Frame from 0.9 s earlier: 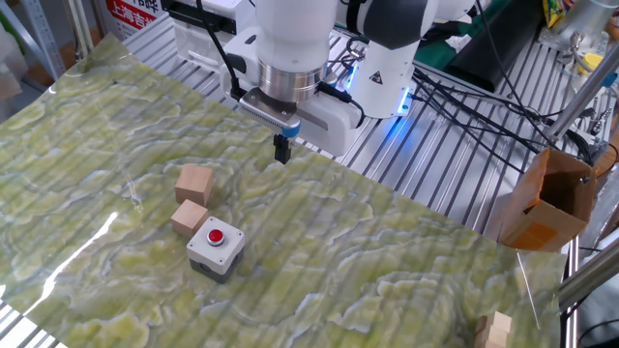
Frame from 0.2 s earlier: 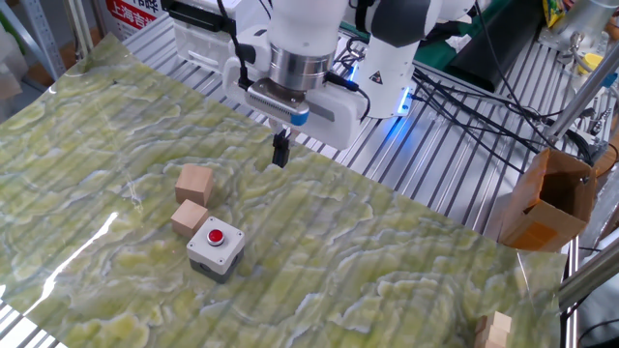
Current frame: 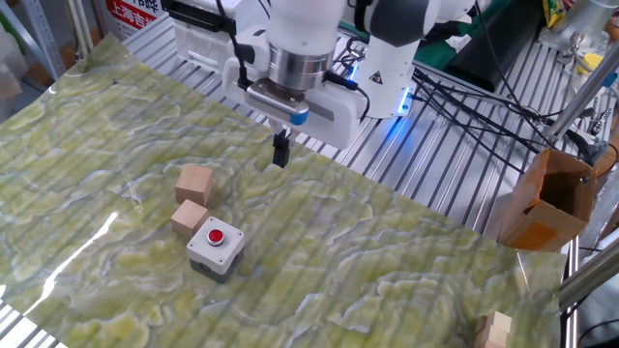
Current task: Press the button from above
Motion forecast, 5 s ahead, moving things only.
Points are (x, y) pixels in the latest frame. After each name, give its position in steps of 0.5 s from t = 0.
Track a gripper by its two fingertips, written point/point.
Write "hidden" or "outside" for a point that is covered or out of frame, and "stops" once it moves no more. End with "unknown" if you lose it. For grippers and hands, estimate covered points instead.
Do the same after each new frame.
gripper: (280, 164)/(280, 164) (281, 164)/(281, 164) (269, 173)/(269, 173) (240, 174)/(240, 174) (235, 175)/(235, 175) (234, 175)/(234, 175) (236, 173)/(236, 173) (237, 171)/(237, 171) (235, 173)/(235, 173) (232, 182)/(232, 182) (231, 203)/(231, 203)

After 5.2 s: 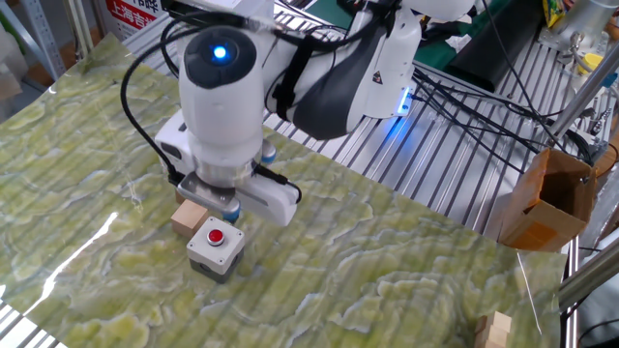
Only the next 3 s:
gripper: (230, 219)/(230, 219) (230, 220)/(230, 220) (230, 220)/(230, 220) (230, 220)/(230, 220) (213, 219)/(256, 241) (219, 238)/(261, 259) (219, 241)/(260, 262)

